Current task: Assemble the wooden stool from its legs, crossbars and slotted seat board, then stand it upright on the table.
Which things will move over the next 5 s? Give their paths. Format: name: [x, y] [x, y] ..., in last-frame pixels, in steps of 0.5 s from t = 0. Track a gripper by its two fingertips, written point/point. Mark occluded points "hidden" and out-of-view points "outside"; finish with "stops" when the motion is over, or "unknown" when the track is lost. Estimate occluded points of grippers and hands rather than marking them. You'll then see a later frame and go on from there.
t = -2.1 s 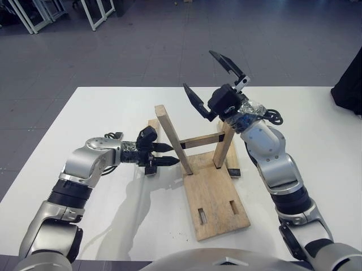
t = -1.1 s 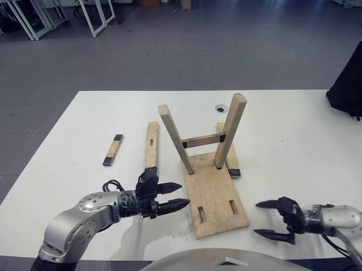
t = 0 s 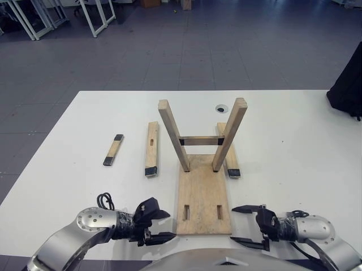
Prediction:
wooden stool seat with two legs and crossbar: [203, 172] [203, 153] [195, 141] [192, 138] stops
short wooden crossbar with black ends: [113, 150] [113, 150] [113, 150] [113, 150] [113, 150] [111, 149] [115, 148] [117, 147] [118, 148] [118, 147] [150, 84]
left gripper: [170, 216]/[176, 235] [176, 193]/[183, 209] [172, 182]/[180, 197] [166, 178]/[174, 193] [146, 159]/[158, 171] [116, 151]/[130, 157] [109, 154]/[119, 155] [108, 153]/[118, 156] [111, 155]/[120, 157] [110, 155]/[119, 156] [135, 98]/[147, 106]
right gripper: [231, 210]/[230, 237] [224, 190]/[220, 213] [222, 179]/[215, 200] [219, 184]/[215, 208] [229, 180]/[225, 202] [235, 168]/[226, 188] [233, 165]/[223, 183] [231, 165]/[221, 184] [228, 166]/[219, 185] [228, 164]/[219, 182] [220, 107]/[215, 111]

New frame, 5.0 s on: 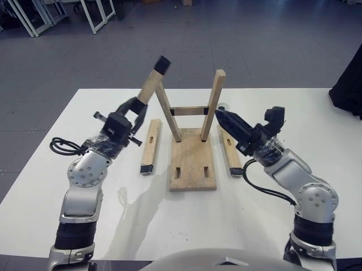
short wooden crossbar with black ends: [150, 84] [196, 124] [209, 127] [222, 130] [233, 132] [240, 126] [240, 127] [239, 129] [240, 129] [241, 129] [243, 127]
slotted wooden leg with black tip: [229, 149] [229, 149] [229, 149] [229, 149] [229, 149] [229, 149] [229, 149] [231, 148] [236, 147] [239, 147] [240, 146]
left gripper: [135, 98]/[147, 106] [180, 129]/[188, 139] [174, 125]/[184, 136] [168, 120]/[181, 133] [162, 115]/[177, 127] [155, 107]/[172, 114] [154, 104]/[172, 109] [159, 106]/[176, 112] [161, 109]/[178, 115] [160, 114]/[177, 121] [158, 120]/[174, 126]
right gripper: [220, 107]/[215, 111] [215, 102]/[205, 104] [228, 106]/[218, 108] [240, 109]/[231, 112] [250, 111]/[243, 115] [253, 107]/[246, 110] [252, 108]/[245, 111] [251, 111]/[244, 114] [247, 112]/[242, 115] [246, 111]/[241, 115] [249, 118]/[240, 121]

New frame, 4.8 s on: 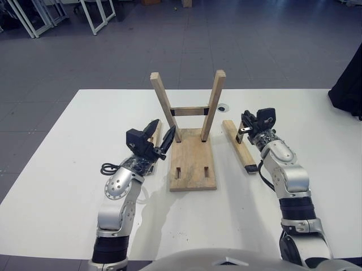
short wooden crossbar with black ends: [242, 128] [242, 127] [241, 127] [242, 127] [242, 127] [242, 127] [241, 128] [241, 128] [242, 128] [238, 125] [227, 117]
slotted wooden leg with black tip: [240, 146] [240, 146] [240, 146] [240, 146] [240, 146] [240, 146] [240, 146] [240, 146] [240, 146] [230, 144] [204, 140]
left gripper: [159, 119]/[175, 125] [158, 120]/[173, 126] [157, 120]/[173, 126] [158, 120]/[174, 126] [160, 120]/[176, 126] [162, 119]/[178, 126] [160, 123]/[176, 129] [154, 131]/[170, 136] [155, 133]/[171, 139] [160, 136]/[176, 141] [166, 139]/[182, 144]
right gripper: [247, 110]/[242, 115] [250, 116]/[239, 118] [249, 95]/[239, 98] [249, 69]/[239, 72] [246, 60]/[235, 63] [240, 74]/[231, 77] [245, 103]/[235, 106] [262, 142]/[249, 147] [258, 158]/[243, 160] [246, 163]/[231, 166] [232, 163]/[220, 170]

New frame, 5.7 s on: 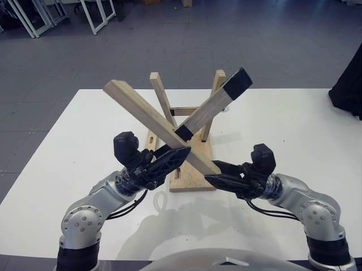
wooden stool seat with two legs and crossbar: [192, 138] [192, 138] [192, 138] [192, 138] [192, 138] [192, 138] [191, 137] [186, 132] [187, 133] stops
short wooden crossbar with black ends: [212, 107] [197, 107] [182, 107] [180, 130] [190, 137] [197, 140] [198, 141] [193, 135] [197, 141] [201, 146] [203, 149]
slotted wooden leg with black tip: [168, 133] [157, 129] [146, 125] [148, 138] [158, 140] [166, 141] [167, 141] [162, 135] [166, 140] [169, 145] [172, 149]
left gripper: [175, 143]/[191, 148] [166, 131]/[176, 136] [156, 119]/[161, 124] [159, 128]/[162, 137] [170, 130]/[173, 141] [178, 133]/[181, 145] [179, 133]/[182, 145] [174, 128]/[176, 140] [178, 133]/[180, 146] [182, 139]/[184, 152] [179, 143]/[183, 159]
right gripper: [213, 161]/[205, 177] [212, 167]/[206, 182] [211, 172]/[207, 187] [216, 174]/[213, 190] [215, 177]/[213, 191] [215, 180]/[213, 194] [214, 185]/[213, 200] [207, 150]/[199, 164] [207, 158]/[202, 175] [207, 167]/[204, 185] [208, 169]/[205, 188]

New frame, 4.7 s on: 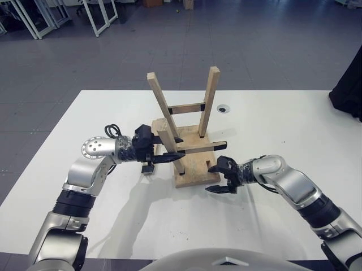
wooden stool seat with two legs and crossbar: [190, 134] [187, 134] [184, 134] stops
slotted wooden leg with black tip: [171, 147] [172, 150] [173, 153] stops
slotted wooden leg with black tip: [152, 147] [151, 147] [151, 147] [151, 147] [151, 147] [151, 147] [151, 147] [151, 147] [147, 145] [128, 117] [143, 56]
left gripper: [183, 141]/[186, 155] [176, 145]/[181, 162] [168, 150]/[177, 169] [176, 135]/[187, 157] [188, 114]/[200, 141] [187, 110]/[200, 134] [167, 130]/[180, 142] [146, 149]/[161, 150] [141, 156]/[154, 157] [119, 132]/[132, 132] [118, 85]/[134, 93]
right gripper: [208, 171]/[205, 189] [208, 169]/[204, 187] [208, 167]/[203, 185] [207, 165]/[202, 183] [207, 164]/[201, 181] [207, 163]/[200, 179] [207, 163]/[200, 179] [206, 163]/[199, 178] [207, 163]/[199, 178] [211, 164]/[204, 179] [227, 160]/[221, 175]

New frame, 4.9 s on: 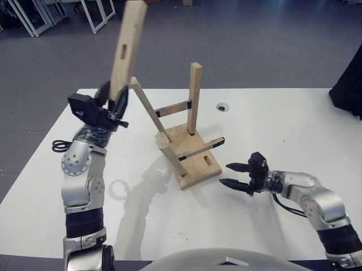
short wooden crossbar with black ends: [201, 148] [201, 148] [201, 148] [201, 148] [201, 148] [200, 148] [200, 148] [198, 149] [194, 150] stops
slotted wooden leg with black tip: [171, 154] [171, 154] [171, 154] [171, 153] [171, 153] [170, 153] [170, 153] [168, 153] [162, 152] stops
slotted wooden leg with black tip: [126, 54] [210, 68] [253, 101] [245, 140] [249, 143] [253, 146] [241, 130] [234, 136] [233, 147] [233, 146] [233, 143]
left gripper: [109, 81]/[127, 86] [157, 101]/[166, 119] [189, 131]/[192, 152] [193, 158]/[197, 173] [192, 157]/[196, 173] [190, 156]/[196, 173] [190, 169]/[193, 189] [185, 175]/[189, 194] [179, 172]/[183, 190] [180, 172]/[186, 190] [182, 173]/[189, 190]
right gripper: [226, 165]/[219, 180] [232, 140]/[232, 156] [239, 131]/[241, 146] [245, 139]/[245, 150] [248, 135]/[248, 145] [251, 132]/[251, 140] [240, 118]/[234, 128] [233, 126]/[228, 138] [232, 137]/[229, 152] [229, 137]/[230, 153] [227, 134]/[230, 150]

